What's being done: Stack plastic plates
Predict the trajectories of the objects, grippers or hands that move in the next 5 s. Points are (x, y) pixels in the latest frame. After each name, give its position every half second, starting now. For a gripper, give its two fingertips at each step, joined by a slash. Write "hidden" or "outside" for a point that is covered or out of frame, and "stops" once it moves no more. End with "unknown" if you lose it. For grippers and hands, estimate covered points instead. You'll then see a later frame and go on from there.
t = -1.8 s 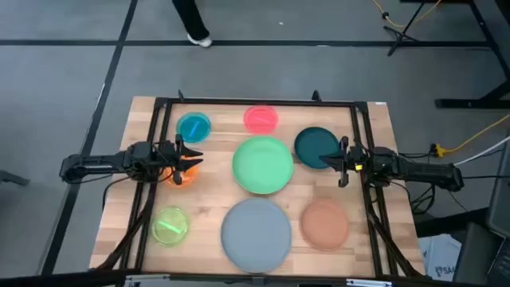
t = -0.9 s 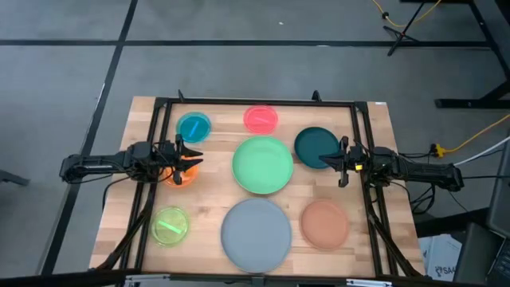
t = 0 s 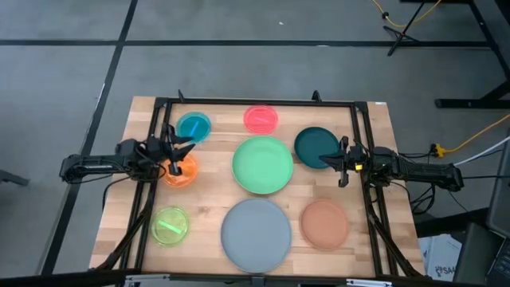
large green plate: (262, 164) (262, 164) (262, 164) (262, 164) (262, 164) (262, 164) (262, 164) (262, 164) (264, 165) (263, 165) (259, 184)
robot's right gripper: (319, 158)/(319, 158) (321, 150)/(321, 150) (313, 149)/(313, 149) (300, 138)/(301, 137) (285, 142)/(291, 135) (280, 143)/(286, 136) (279, 148)/(285, 140) (279, 147)/(283, 142) (281, 144)/(281, 144) (277, 139)/(277, 139) (268, 147)/(268, 147)

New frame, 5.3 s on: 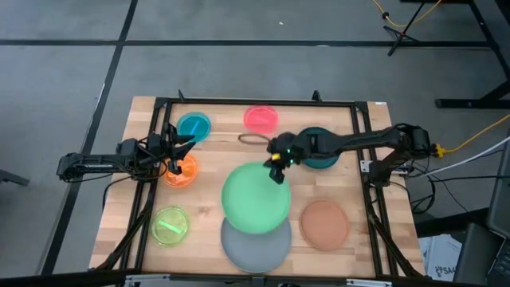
large green plate: (256, 198) (258, 224) (259, 233) stops
robot's right gripper: (265, 165)/(265, 165) (262, 192)/(262, 192) (262, 198)/(262, 198) (263, 200)/(264, 194) (280, 184)/(282, 177) (297, 164)/(300, 157) (317, 138)/(321, 133) (328, 131)/(333, 128) (331, 135)/(336, 132) (328, 141)/(333, 138) (327, 139)/(328, 139)

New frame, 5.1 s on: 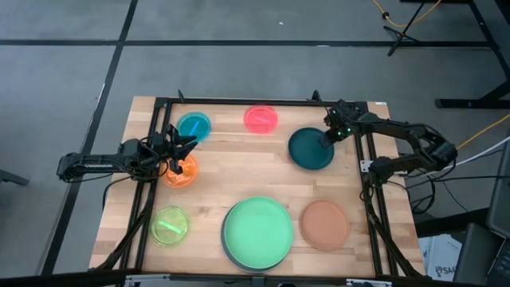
dark teal plate: (311, 148) (300, 153) (290, 163) (281, 184) (273, 205) (264, 217) (257, 227) stops
robot's right gripper: (325, 139)/(326, 139) (315, 139)/(315, 139) (301, 147)/(301, 147) (288, 168)/(288, 168) (279, 190)/(279, 190) (267, 201)/(267, 201) (260, 204)/(260, 204) (260, 205)/(260, 205) (262, 206)/(262, 204) (264, 208)/(264, 204) (282, 200)/(282, 196)

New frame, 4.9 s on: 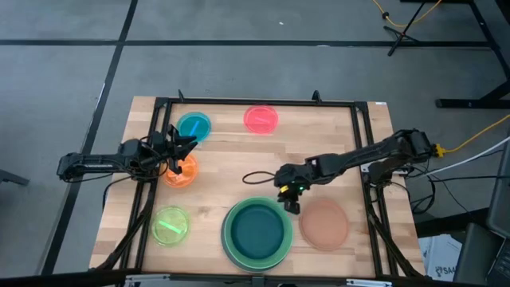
tan plate: (324, 224) (324, 224) (324, 224) (324, 224) (324, 224) (323, 224) (321, 223) (319, 221) (316, 217) (310, 212) (302, 209)
robot's right gripper: (279, 201)/(279, 197) (299, 203)/(299, 199) (311, 200)/(312, 196) (319, 198)/(320, 193) (318, 202)/(319, 195) (317, 204)/(317, 198) (317, 204)/(317, 200) (317, 202)/(317, 201) (318, 196)/(318, 196) (315, 189)/(315, 189) (305, 184)/(305, 184)

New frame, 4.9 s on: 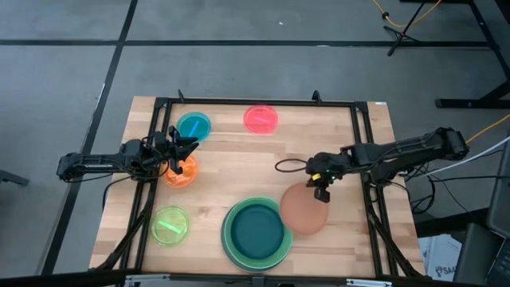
tan plate: (304, 208) (291, 214) (277, 219) (263, 225) (258, 228) (260, 230) stops
robot's right gripper: (307, 186)/(307, 186) (293, 183)/(293, 183) (278, 189)/(278, 189) (265, 198)/(265, 198) (262, 203)/(262, 203) (263, 205)/(263, 205) (265, 206)/(265, 205) (265, 208)/(265, 204) (267, 197)/(268, 192) (274, 164)/(275, 160) (276, 145)/(277, 140)

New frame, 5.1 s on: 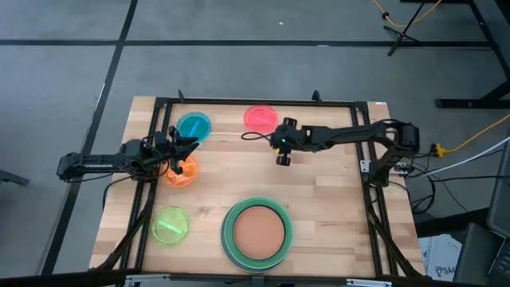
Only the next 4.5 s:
small translucent pink plate: (261, 120) (261, 120) (260, 120) (260, 120) (262, 118) (262, 120) (250, 136) (250, 174) (254, 209) (257, 223)
robot's right gripper: (275, 143)/(276, 139) (269, 137)/(270, 133) (265, 134)/(266, 130) (264, 136)/(265, 131) (265, 134)/(265, 134) (263, 135)/(263, 135) (254, 152)/(254, 152) (256, 194)/(256, 194) (264, 232)/(264, 232) (269, 243)/(269, 243)

